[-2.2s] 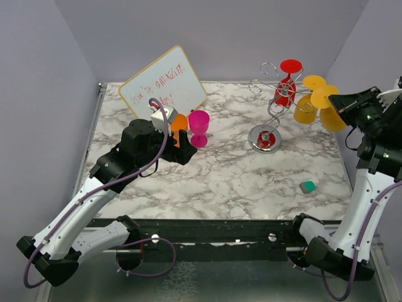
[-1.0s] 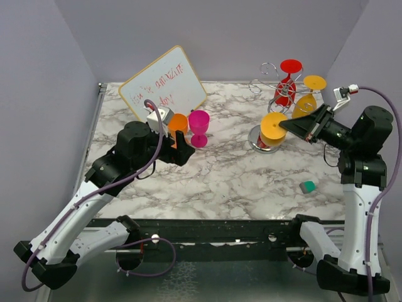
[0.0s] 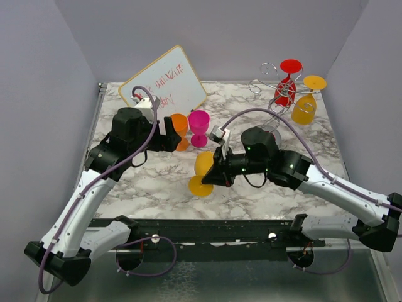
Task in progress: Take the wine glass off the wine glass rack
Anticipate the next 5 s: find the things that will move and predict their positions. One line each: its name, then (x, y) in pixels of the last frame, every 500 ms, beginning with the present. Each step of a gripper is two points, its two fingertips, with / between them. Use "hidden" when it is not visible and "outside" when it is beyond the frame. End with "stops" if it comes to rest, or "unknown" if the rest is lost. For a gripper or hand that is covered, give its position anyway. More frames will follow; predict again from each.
yellow wine glass: (203, 171) (211, 160) (211, 160) (211, 159) (211, 156) (210, 156) (211, 156) (211, 157) (210, 158) (206, 157) (199, 158)
robot's left gripper: (160, 135)/(180, 138) (171, 143)/(188, 151) (178, 152)/(192, 160) (188, 163)/(196, 173) (191, 163)/(202, 174) (184, 138)/(201, 148) (196, 136)/(208, 151) (207, 143)/(212, 155) (211, 150)/(212, 154) (211, 157)/(211, 158) (204, 155)/(204, 156)
robot's right gripper: (203, 179)/(203, 178) (210, 178)/(210, 178) (211, 180)/(211, 180) (212, 178)/(212, 178) (209, 175)/(209, 175) (215, 183)/(215, 183) (220, 186)/(220, 186) (221, 185)/(221, 184) (222, 186)/(222, 186) (223, 187)/(222, 186) (223, 188)/(222, 180)

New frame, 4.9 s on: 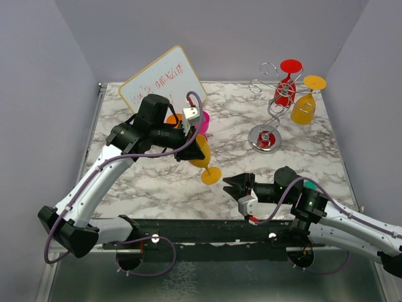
yellow wine glass: (202, 157) (183, 164) (168, 159) (159, 159) stops
robot's left gripper: (205, 156)/(205, 156) (190, 165)/(190, 165) (176, 156)/(176, 156) (171, 156)/(171, 156) (169, 156)/(171, 157) (160, 151)/(176, 156) (159, 147)/(178, 154) (158, 144)/(180, 152) stops
robot's right gripper: (223, 188)/(222, 180) (228, 169)/(237, 156) (236, 164)/(252, 159) (243, 170)/(264, 168) (242, 158)/(263, 155) (242, 141)/(266, 137) (262, 111)/(289, 108) (292, 91)/(319, 93) (284, 98)/(307, 100) (283, 99)/(306, 101) (289, 99)/(313, 101)

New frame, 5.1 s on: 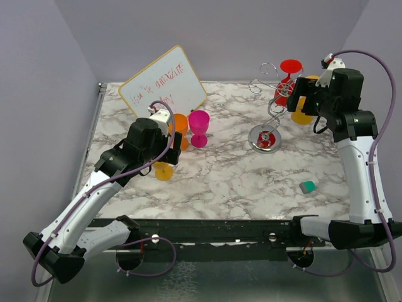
yellow wine glass: (305, 104) (303, 108) (299, 116) (295, 123) (291, 129) stops
red wine glass: (286, 86) (287, 89) (290, 95) (293, 100) (295, 105) (296, 108) stops
chrome wire wine glass rack: (275, 109) (273, 111) (271, 113) (269, 115) (267, 116) stops
robot's right gripper: (287, 100)/(311, 103) (279, 107)/(301, 108) (269, 110)/(288, 110) (252, 116)/(271, 114) (243, 116)/(263, 114) (247, 113)/(268, 109) (273, 102)/(300, 101) (303, 91)/(328, 98) (296, 104)/(309, 113) (305, 107)/(313, 114) (304, 111)/(309, 117)

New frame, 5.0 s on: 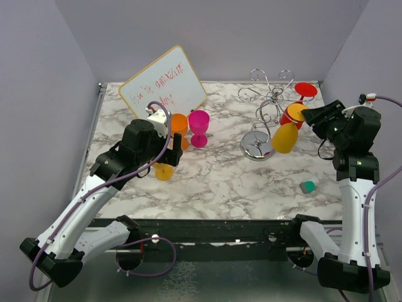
yellow wine glass: (289, 131) (296, 130) (303, 128) (303, 133) (298, 135) (292, 135) (291, 136) (290, 138) (287, 143) (285, 146) (282, 139)
red wine glass: (296, 108) (296, 109) (297, 109) (298, 112) (302, 116) (306, 119) (305, 120) (304, 122) (305, 125) stops
chrome wire wine glass rack: (266, 117) (266, 117) (266, 117) (268, 119) (270, 120) (271, 121) stops
robot's right gripper: (304, 111)/(309, 117) (307, 111)/(309, 113) (309, 109)/(309, 109) (310, 114)/(310, 114) (308, 117)/(308, 117) (308, 119)/(308, 119) (307, 120)/(307, 120) (303, 122)/(303, 122) (299, 124)/(299, 125) (297, 130)/(297, 130) (295, 122)/(295, 122)

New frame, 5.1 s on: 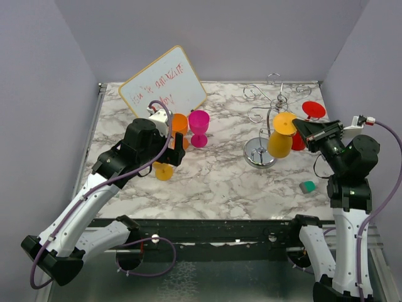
yellow wine glass: (281, 137) (288, 136) (295, 134) (298, 133) (302, 131) (308, 130) (318, 143) (297, 155) (279, 161) (270, 152) (251, 150)
red wine glass: (304, 128) (307, 126) (309, 122) (310, 120) (311, 118) stops
robot's left gripper: (162, 145)/(184, 152) (162, 145)/(184, 152) (163, 145)/(185, 152) (164, 146)/(186, 153) (164, 145)/(186, 153) (164, 145)/(186, 153) (165, 143)/(187, 151) (169, 144)/(190, 152) (176, 146)/(195, 156) (204, 144)/(214, 156) (206, 146)/(216, 156)
robot's right gripper: (295, 120)/(295, 120) (302, 118)/(302, 118) (309, 118)/(309, 119) (308, 119)/(308, 119) (311, 117)/(311, 117) (321, 116)/(321, 116) (328, 129)/(328, 129) (299, 147)/(299, 147) (274, 162)/(275, 162) (272, 142)/(272, 142) (254, 142)/(254, 141)

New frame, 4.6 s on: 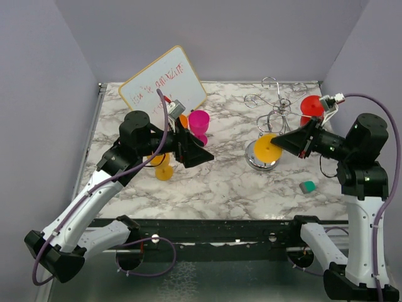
yellow wine glass: (270, 147) (246, 150) (221, 154) (207, 149) (202, 142) (202, 143) (201, 142) (202, 144) (204, 146) (203, 157) (205, 160)
robot's left gripper: (205, 144)/(214, 156) (206, 146)/(216, 156) (205, 152)/(211, 162) (205, 164)/(205, 165) (202, 163)/(202, 163) (200, 165)/(200, 165) (199, 166)/(199, 166) (196, 161)/(200, 170) (182, 142)/(198, 157) (175, 125)/(194, 138) (182, 131)/(196, 143)
robot's right gripper: (272, 139)/(272, 139) (245, 145)/(246, 145) (212, 153)/(212, 153) (208, 151)/(208, 151) (206, 169)/(208, 162) (204, 170)/(204, 169) (202, 170)/(203, 167) (202, 168)/(202, 168) (204, 173)/(205, 172) (210, 185)/(210, 185) (214, 188)/(214, 188)

